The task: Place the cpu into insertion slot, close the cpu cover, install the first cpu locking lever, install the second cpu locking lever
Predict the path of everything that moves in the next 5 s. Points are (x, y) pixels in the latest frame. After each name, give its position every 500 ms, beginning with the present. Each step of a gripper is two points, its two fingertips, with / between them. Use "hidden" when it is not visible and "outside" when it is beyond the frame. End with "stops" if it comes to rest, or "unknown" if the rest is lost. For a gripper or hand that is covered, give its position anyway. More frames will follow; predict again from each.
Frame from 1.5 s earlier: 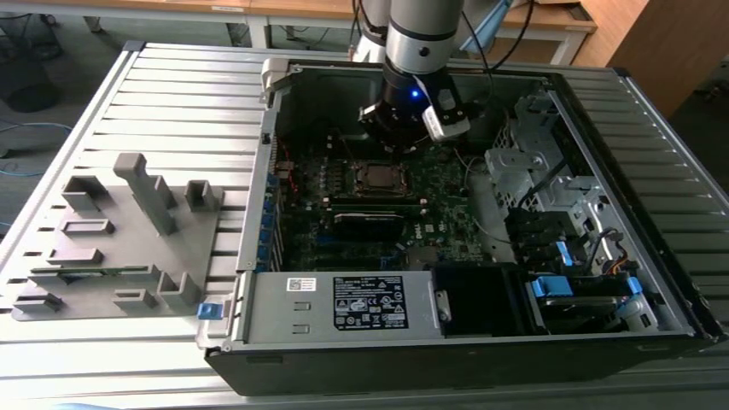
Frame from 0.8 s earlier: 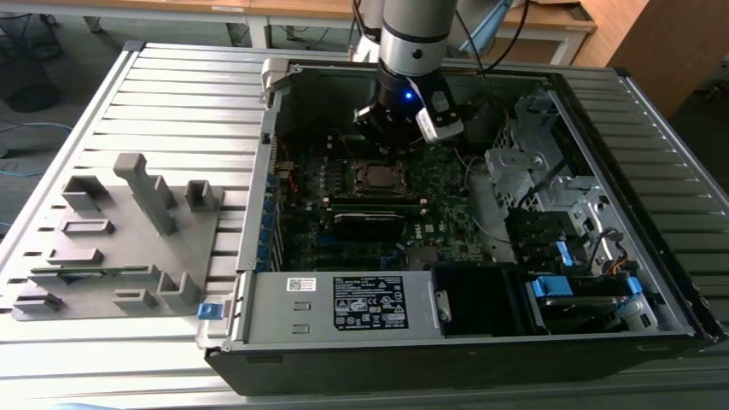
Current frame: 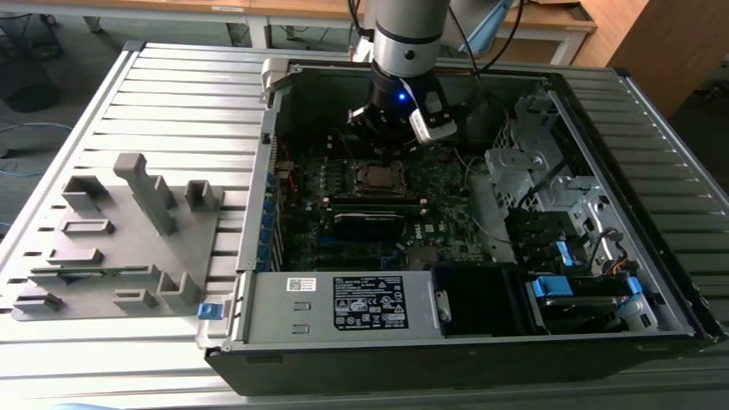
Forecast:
gripper: (388, 160)/(388, 160) (388, 161)/(388, 161) (388, 162)/(388, 162) (386, 163)/(386, 163) (385, 165)/(385, 165) (385, 165)/(384, 165) (379, 166)/(379, 166) (373, 167)/(373, 167) (372, 169)/(371, 169) stops

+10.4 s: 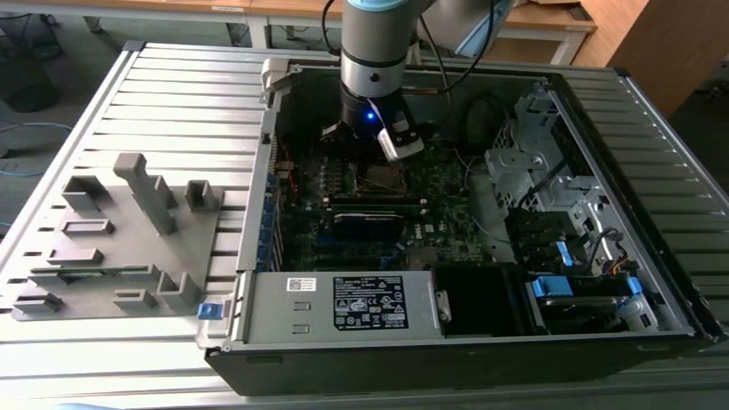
gripper: (365, 173)/(365, 173) (365, 173)/(365, 173) (365, 173)/(365, 173) (365, 172)/(365, 172) (366, 170)/(365, 170) (366, 165)/(365, 165) (366, 162)/(366, 162) (366, 162)/(366, 162) (368, 162)/(368, 162) (373, 162)/(373, 162) (380, 162)/(380, 162)

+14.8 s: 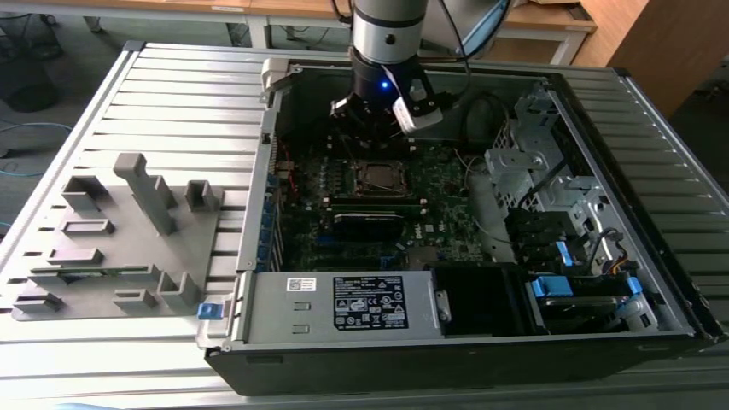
gripper: (375, 154)/(375, 154) (376, 152)/(375, 152) (376, 151)/(375, 151) (375, 151)/(375, 151) (370, 151)/(369, 151) (362, 151)/(362, 151) (355, 152)/(354, 152) stops

